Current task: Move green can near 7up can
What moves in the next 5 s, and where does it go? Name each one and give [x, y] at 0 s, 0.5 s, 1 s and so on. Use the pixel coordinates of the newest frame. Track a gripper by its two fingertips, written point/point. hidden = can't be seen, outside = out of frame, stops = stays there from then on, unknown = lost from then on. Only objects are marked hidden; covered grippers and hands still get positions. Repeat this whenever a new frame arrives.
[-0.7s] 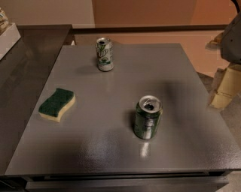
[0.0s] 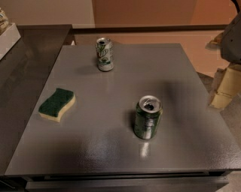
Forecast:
green soda can: [148, 118] [148, 118] [148, 118] [148, 118] [148, 118] [147, 116] [144, 110] [141, 100] [137, 83] [134, 68] [131, 60]
robot gripper: [213, 109]/[207, 47] [192, 116]/[186, 55] [171, 124]/[166, 63] [165, 133]/[156, 71] [159, 136]/[150, 80] [150, 131]/[144, 92] [142, 119]/[141, 93] [136, 107]/[138, 83] [131, 89]/[135, 67] [127, 72]/[132, 53] [123, 63]/[128, 46]

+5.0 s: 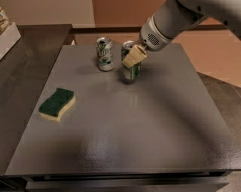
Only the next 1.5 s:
green soda can: [131, 60] [126, 58] [123, 58] [122, 59]
robot gripper: [123, 63]/[128, 46] [118, 61]/[123, 44] [115, 60]/[120, 44] [113, 61]/[118, 45]

